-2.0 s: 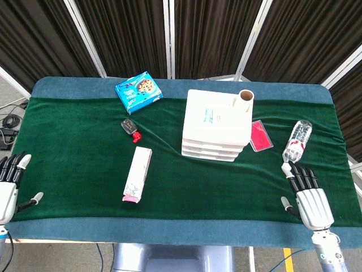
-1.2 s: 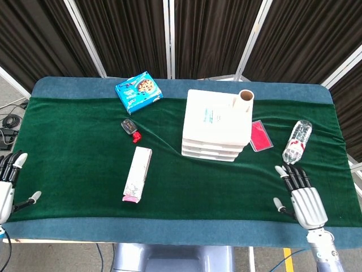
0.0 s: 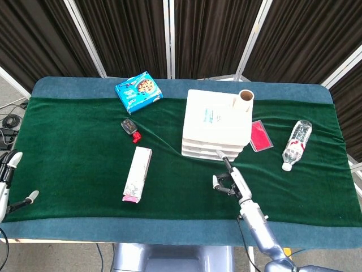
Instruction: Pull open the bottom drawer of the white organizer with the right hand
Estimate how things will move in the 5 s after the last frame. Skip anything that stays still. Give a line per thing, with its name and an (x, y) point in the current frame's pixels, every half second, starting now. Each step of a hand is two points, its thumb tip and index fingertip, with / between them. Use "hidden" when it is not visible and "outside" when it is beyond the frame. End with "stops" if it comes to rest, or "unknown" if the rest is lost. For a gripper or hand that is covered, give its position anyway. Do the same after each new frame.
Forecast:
white drawer organizer: (215, 125) (215, 125) (215, 125) (215, 125) (214, 126) (213, 126) (213, 127) (213, 129) stops
clear plastic drawer with green packets: (212, 136) (212, 136) (212, 136) (212, 136) (211, 137) (211, 138) (211, 139) (211, 141) stops
white paper roll: (243, 101) (243, 101) (243, 101) (242, 101) (241, 103) (241, 104) (242, 106) (241, 107) (241, 107) stops
right robot hand: (214, 176)/(217, 151) (208, 173)/(212, 148) (206, 171)/(210, 146) (202, 168)/(206, 145) (199, 168)/(202, 146) (198, 170)/(201, 148) (198, 173)/(200, 151) (198, 178)/(200, 156) (200, 181)/(201, 159) (209, 182)/(208, 162) (222, 183)/(223, 160)

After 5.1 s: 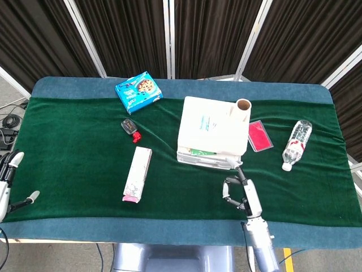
clear plastic drawer with green packets: (211, 143) (211, 143) (211, 143) (211, 143) (211, 143) (211, 143) (211, 145) (211, 148) (211, 152) (211, 158) (211, 160)
right robot hand: (225, 183)/(227, 159) (229, 181)/(226, 162) (230, 177)/(225, 160) (230, 177)/(224, 158) (230, 176)/(223, 158) (228, 173)/(221, 157) (228, 173)/(222, 162) (229, 176)/(222, 167) (232, 180)/(224, 172) (235, 184)/(226, 177) (236, 187)/(227, 181)

